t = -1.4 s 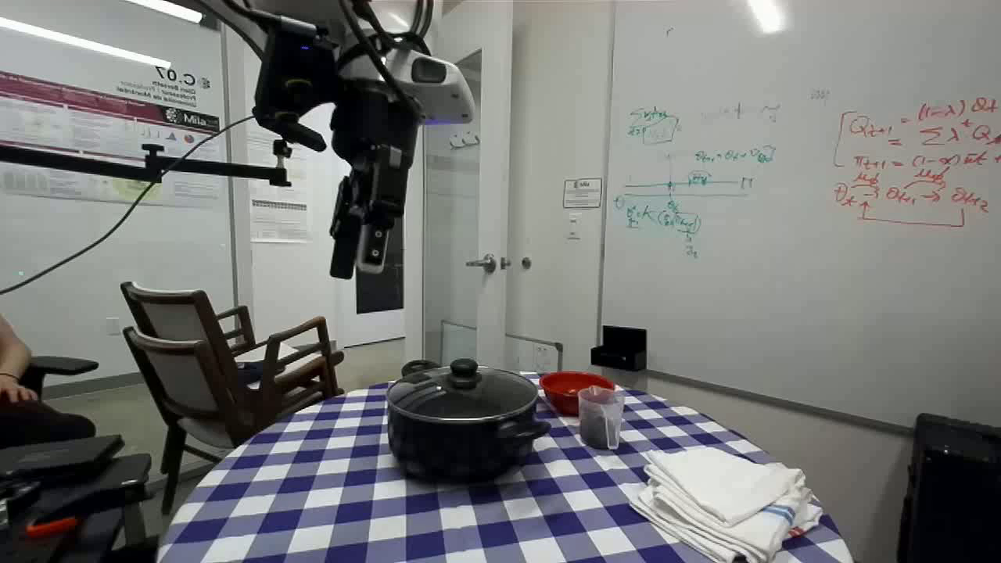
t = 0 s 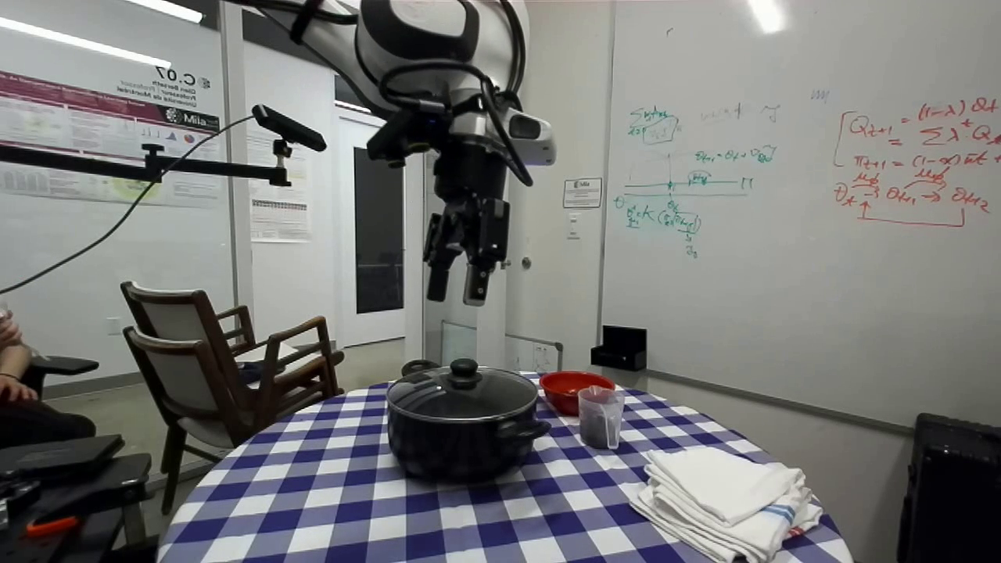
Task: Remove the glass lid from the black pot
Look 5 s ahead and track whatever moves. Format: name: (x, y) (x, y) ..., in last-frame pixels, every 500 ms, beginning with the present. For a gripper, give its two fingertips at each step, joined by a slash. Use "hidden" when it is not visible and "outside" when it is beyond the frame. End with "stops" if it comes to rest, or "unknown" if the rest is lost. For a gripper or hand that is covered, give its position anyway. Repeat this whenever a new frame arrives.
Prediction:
gripper: (474, 307)/(438, 305) (511, 308)/(477, 298) (500, 321)/(468, 311) (477, 338)/(447, 325) (463, 347)/(433, 333) (462, 349)/(431, 335) (476, 357)/(447, 344) (477, 368)/(452, 354) (478, 372)/(453, 358) (474, 378)/(451, 364) (467, 379)/(454, 371)

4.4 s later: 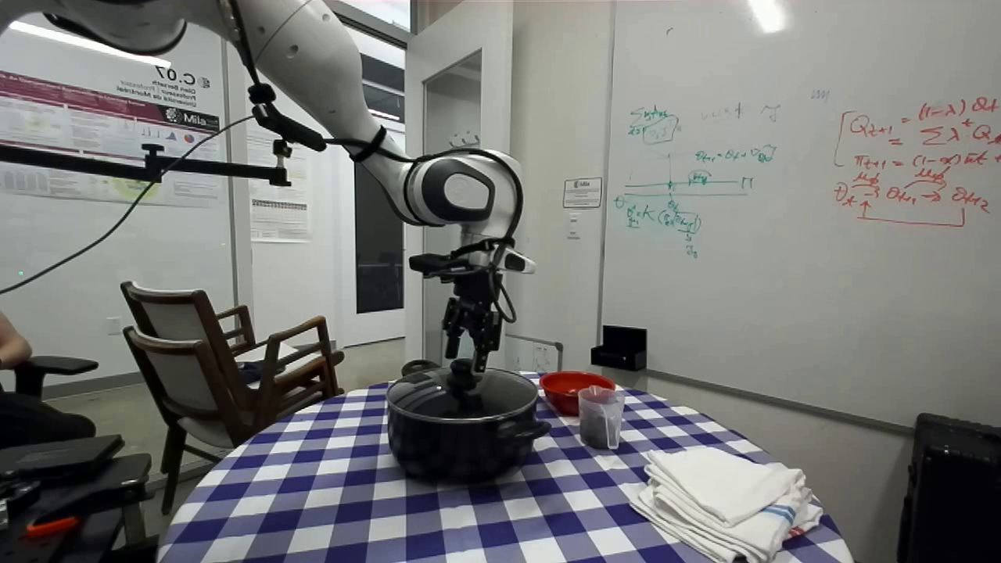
glass lid with black knob: (463, 391) (462, 391) (461, 386) (448, 391) (413, 427) (389, 473) (384, 500) (377, 522) (378, 540) (388, 547) (401, 551)
gripper: (476, 376)/(451, 361) (467, 379)/(454, 371) (467, 378)/(454, 370) (459, 357)/(447, 352) (418, 391)/(418, 380) (380, 459)/(397, 431) (369, 481)/(394, 452) (365, 495)/(395, 472) (366, 516)/(400, 496) (379, 541)/(414, 521) (375, 545)/(426, 516)

